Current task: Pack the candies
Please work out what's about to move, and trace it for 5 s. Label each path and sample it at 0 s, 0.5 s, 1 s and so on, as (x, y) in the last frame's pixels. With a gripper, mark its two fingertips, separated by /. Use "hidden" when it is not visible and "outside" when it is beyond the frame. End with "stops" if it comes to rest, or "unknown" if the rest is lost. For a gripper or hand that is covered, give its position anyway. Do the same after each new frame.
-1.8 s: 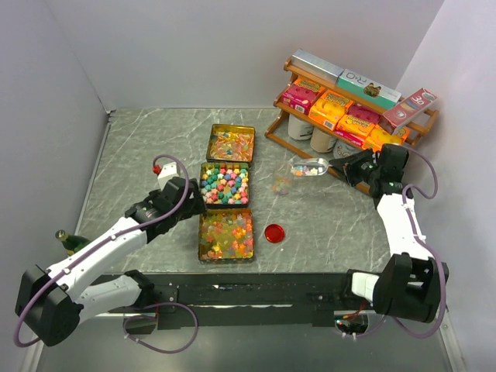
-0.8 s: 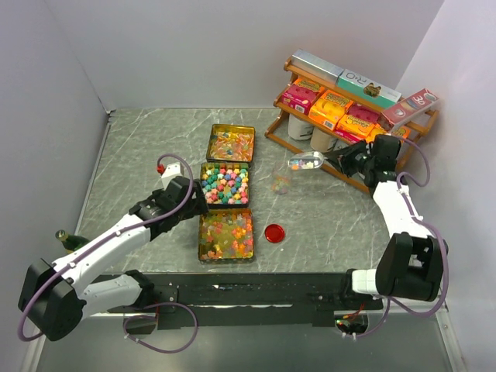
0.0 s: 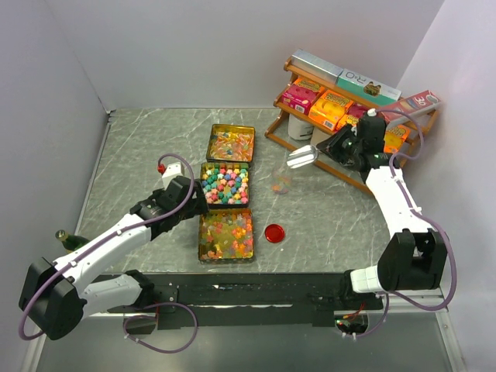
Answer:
metal scoop: (304, 157) (292, 162) (263, 183) (236, 216) (231, 218) (220, 226) (213, 236) (211, 243) (209, 246) (208, 245) (210, 241)
robot's left gripper: (178, 210)/(204, 203) (178, 210)/(204, 203) (185, 229)/(205, 223) (193, 232)/(200, 230) (197, 233)/(198, 232) (197, 233)/(198, 232) (197, 233)/(197, 233) (195, 235)/(195, 234) stops
robot's right gripper: (318, 146)/(320, 148) (316, 144)/(318, 146) (271, 179)/(273, 180) (247, 201)/(249, 202) (240, 204)/(243, 206) (228, 209)/(230, 210) (218, 217)/(220, 217) (216, 225)/(219, 226) (216, 230)/(218, 231) (219, 225)/(220, 227) (221, 224)/(223, 226)

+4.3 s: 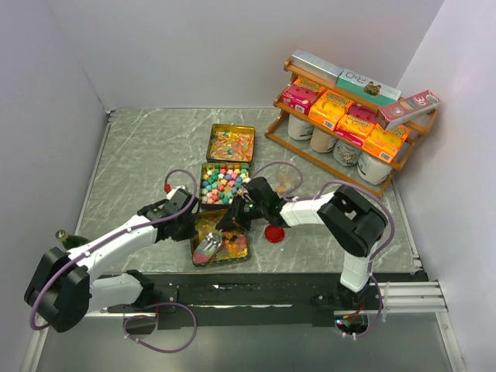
metal scoop: (208, 246) (209, 243) (211, 239) (211, 235) (216, 219) (240, 192) (270, 181) (289, 179) (309, 176) (324, 173) (328, 169)
robot's left gripper: (191, 235)/(192, 234) (191, 233)/(192, 233) (191, 233)/(192, 233) (189, 227)/(196, 225) (181, 215)/(195, 210) (172, 211)/(191, 203) (174, 210)/(193, 203) stops
robot's right gripper: (217, 227)/(219, 229) (220, 225)/(222, 227) (219, 217)/(221, 219) (221, 216)/(223, 217) (221, 206)/(223, 207) (261, 167)/(261, 169) (290, 177)/(290, 180) (311, 178)/(311, 181) (340, 166)/(340, 169) (345, 171)/(345, 174) (348, 164)/(349, 167)

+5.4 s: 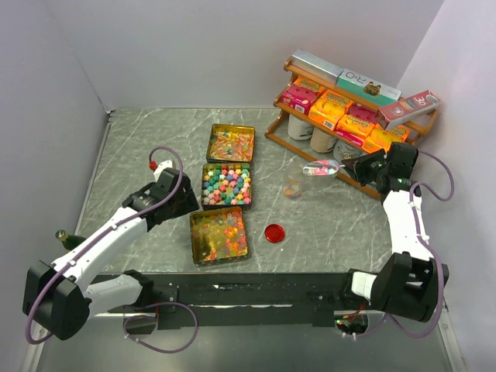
metal scoop: (324, 167) (319, 165) (321, 159) (322, 160) (295, 151) (269, 158) (244, 165) (229, 170) (224, 176) (219, 184) (218, 189)
robot's left gripper: (177, 210)/(195, 204) (177, 210)/(195, 204) (177, 211)/(195, 204) (177, 211)/(195, 204) (176, 207)/(199, 199) (192, 193)/(207, 187) (197, 194)/(204, 192) (200, 193)/(200, 193) stops
robot's right gripper: (343, 162)/(344, 164) (337, 159)/(338, 161) (338, 148)/(340, 151) (337, 148)/(339, 151) (310, 138)/(312, 140) (258, 142)/(260, 143) (246, 150)/(248, 150) (234, 155)/(237, 155) (233, 163)/(235, 164) (226, 173)/(228, 174) (225, 178)/(228, 180)

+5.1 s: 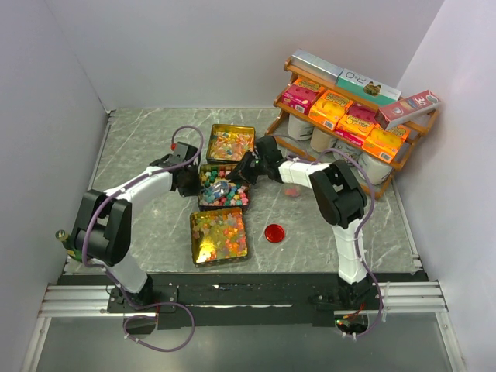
metal scoop: (218, 190) (217, 190) (218, 186) (219, 182) (219, 174) (228, 163) (256, 160) (284, 160) (310, 168) (320, 170) (322, 167)
robot's left gripper: (198, 193)/(198, 193) (191, 189)/(200, 186) (188, 186)/(197, 182) (185, 183)/(194, 179) (181, 181)/(191, 178) (170, 178)/(180, 173) (168, 193)/(178, 188) (171, 190)/(180, 185) stops
robot's right gripper: (226, 180)/(228, 182) (227, 179)/(229, 181) (232, 177)/(234, 178) (231, 170)/(232, 172) (234, 163)/(235, 165) (237, 145)/(238, 148) (264, 140)/(264, 142) (308, 158)/(308, 161) (333, 168)/(333, 171) (342, 167)/(342, 170) (342, 161)/(343, 164)

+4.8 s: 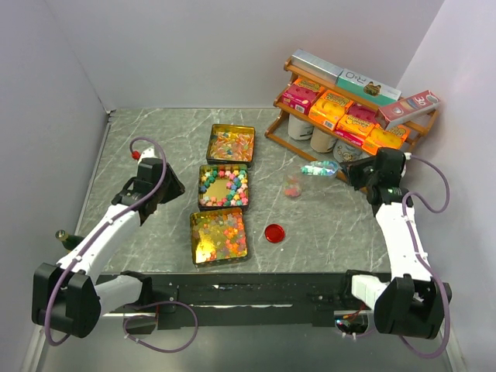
metal scoop: (322, 168) (322, 165) (322, 161) (304, 158) (274, 156) (254, 158) (242, 163) (236, 168) (237, 172) (237, 174) (236, 176)
robot's left gripper: (174, 191)/(183, 186) (174, 190)/(183, 186) (174, 191)/(183, 186) (174, 191)/(183, 186) (179, 196)/(190, 191) (185, 194)/(197, 189) (189, 195)/(199, 191) (190, 195)/(200, 191) (194, 194)/(199, 192) (197, 193)/(199, 192) (198, 193)/(199, 192)
robot's right gripper: (342, 164)/(343, 167) (342, 158)/(343, 161) (341, 153)/(342, 156) (339, 154)/(341, 157) (311, 142)/(312, 144) (254, 138)/(256, 139) (243, 141)/(246, 141) (232, 158)/(235, 156) (240, 157)/(243, 157) (243, 170)/(245, 170) (240, 182)/(242, 183)

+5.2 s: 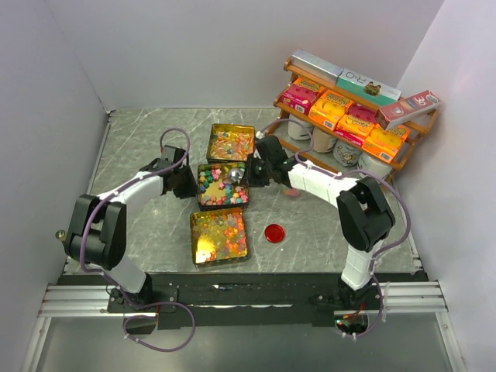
metal scoop: (236, 177) (228, 180) (219, 184) (218, 189) (219, 192) (220, 176) (218, 165) (222, 171) (228, 180) (234, 201) (235, 215)
robot's left gripper: (195, 194)/(200, 192) (186, 183)/(205, 174) (197, 179)/(216, 169) (200, 192)/(217, 180) (187, 176)/(208, 165) (182, 172)/(204, 178) (197, 162)/(220, 177) (211, 183)/(213, 185) (220, 195)/(222, 196) (229, 214)/(230, 216) (224, 245)/(224, 245)
robot's right gripper: (241, 184)/(243, 184) (237, 176)/(239, 176) (229, 191)/(231, 189) (230, 198)/(231, 195) (234, 200)/(236, 198) (250, 166)/(252, 166) (234, 167)/(235, 169) (236, 162)/(237, 163) (237, 174)/(247, 175) (261, 181)/(269, 168) (253, 210)/(257, 193)

